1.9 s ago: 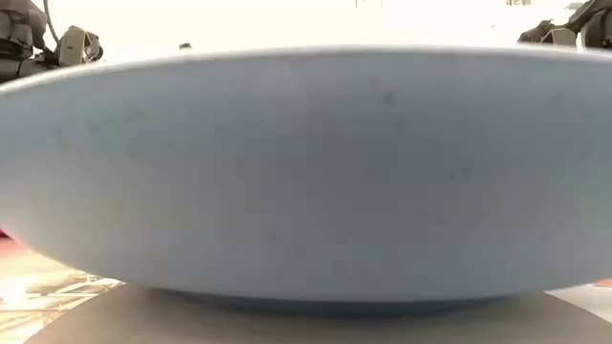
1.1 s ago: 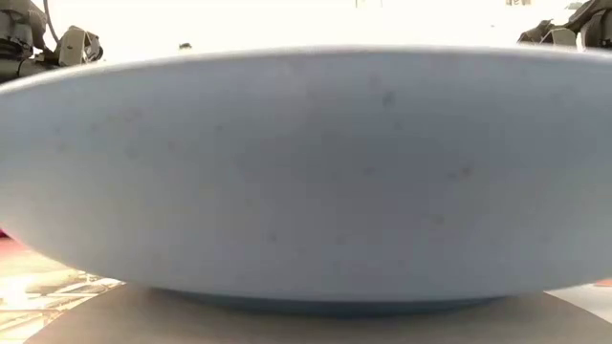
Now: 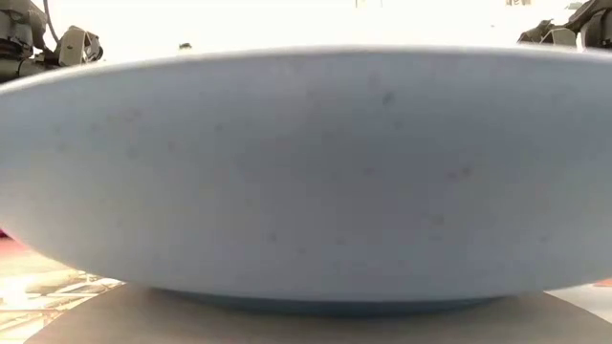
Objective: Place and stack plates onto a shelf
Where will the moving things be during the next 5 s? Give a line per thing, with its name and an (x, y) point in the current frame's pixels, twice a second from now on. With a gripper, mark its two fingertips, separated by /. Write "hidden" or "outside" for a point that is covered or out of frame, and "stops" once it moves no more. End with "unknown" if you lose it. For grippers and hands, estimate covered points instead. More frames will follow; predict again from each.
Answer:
right gripper: (492, 75)/(492, 75) (492, 75)/(492, 75) (492, 75)/(492, 75) (492, 75)/(492, 75) (492, 75)/(492, 75) (492, 77)/(493, 77) (488, 88)/(495, 90) (485, 99)/(496, 103) (476, 117)/(494, 125) (468, 147)/(487, 157) (459, 178)/(480, 189)

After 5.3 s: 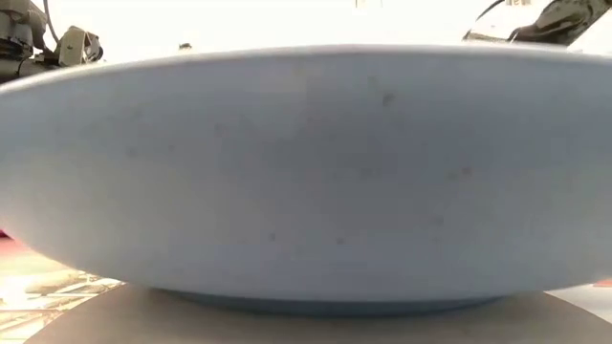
left gripper: (143, 91)/(143, 91) (143, 91)/(143, 91) (143, 91)/(143, 91) (143, 91)/(143, 91) (143, 91)/(143, 91) (143, 91)/(143, 91) (143, 91)/(143, 91) (143, 91)/(143, 91) (143, 91)/(143, 91) (147, 79)/(148, 82) (156, 49)/(159, 61)
right gripper: (454, 196)/(476, 208) (469, 207)/(474, 212) (471, 207)/(475, 212) (451, 150)/(456, 155) (400, 104)/(405, 109) (376, 105)/(381, 110) (378, 121)/(388, 127) (371, 117)/(394, 126) outside (386, 2)/(390, 5) (413, 7)/(410, 18)

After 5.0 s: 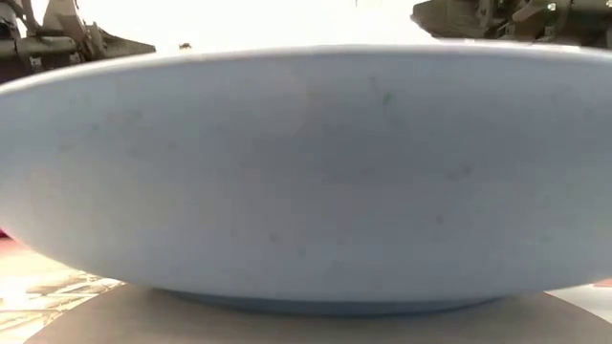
left gripper: (156, 49)/(159, 61) (147, 100)/(160, 106) (139, 151)/(162, 150) (132, 195)/(157, 188) (131, 213)/(144, 206) (156, 183)/(161, 180) (212, 117)/(216, 113) (291, 58)/(295, 54) (311, 101)/(315, 97) (302, 119)/(314, 111) (291, 119)/(319, 107)
right gripper: (413, 7)/(410, 18) (415, 21)/(411, 32) (416, 35)/(412, 45) (418, 45)/(415, 54) (419, 45)/(415, 54) (415, 42)/(412, 51) (410, 38)/(409, 48) (436, 7)/(436, 16) (458, 0)/(458, 4) stops

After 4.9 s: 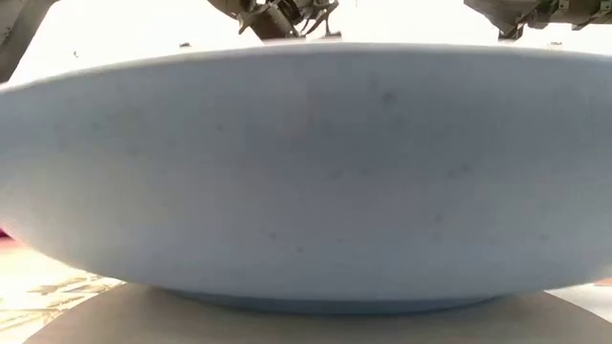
left gripper: (291, 119)/(319, 107) outside outside outside (258, 19)/(253, 34) (258, 34)/(252, 47) (258, 35)/(252, 48) (258, 35)/(252, 45) (258, 34)/(252, 46) (258, 28)/(252, 41) (257, 21)/(251, 35)
right gripper: (463, 0)/(464, 2) (457, 4)/(457, 10) (452, 9)/(449, 18) (438, 11)/(437, 20) (419, 11)/(420, 17) (445, 91)/(469, 91) (469, 158)/(497, 162) (492, 200)/(504, 205) (486, 172)/(491, 177) (451, 146)/(456, 151) (411, 125)/(416, 130)

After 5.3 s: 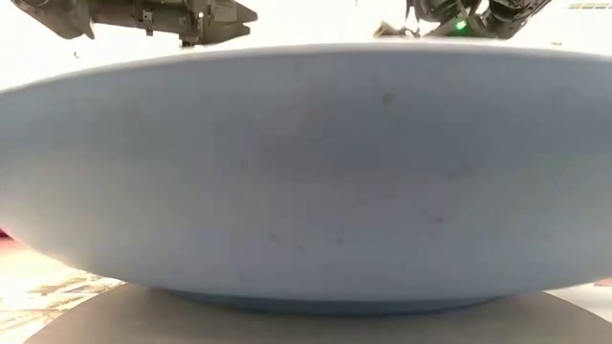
blue plate: (327, 178) (327, 178) (327, 178) (327, 178) (327, 178) (327, 178) (330, 168) (337, 142) (344, 117) (348, 77) (345, 74)
left gripper: (257, 16)/(251, 31) (257, 16)/(251, 31) (258, 18)/(249, 32) (259, 29)/(244, 40) (240, 43)/(219, 52) (213, 89)/(200, 83) (215, 128)/(213, 108) (240, 127)/(238, 109) (264, 125)/(264, 110) (297, 92)/(299, 83) (312, 80)/(317, 77)
right gripper: (387, 113)/(392, 118) (385, 108)/(397, 117) (382, 96)/(406, 107) outside outside outside (409, 0)/(409, 6) outside outside outside outside

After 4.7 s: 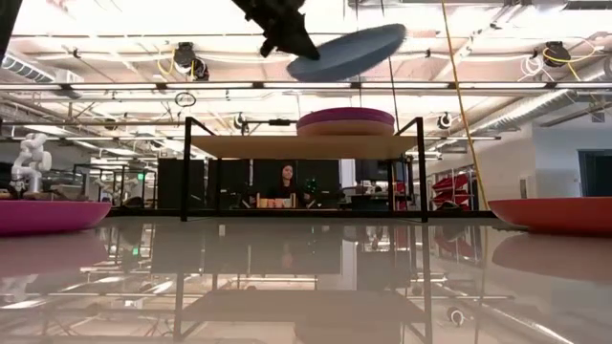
blue plate: (347, 54) (343, 87) (344, 115) stops
orange plate: (580, 216) (580, 216) (580, 216) (580, 216) (580, 216) (580, 216) (580, 216) (580, 216) (579, 215) (577, 209) (538, 210)
left gripper: (315, 59)/(318, 55) (311, 95)/(316, 92) (307, 99)/(313, 95) outside outside outside (235, 0)/(228, 0) (230, 0)/(222, 0) (228, 0)/(219, 0) (239, 0)/(232, 0) (243, 0)/(236, 1)
right gripper: outside outside outside outside outside outside (415, 75)/(417, 36) (466, 131)/(464, 99) (517, 193)/(512, 170) (523, 219)/(520, 205) (530, 207)/(527, 198)

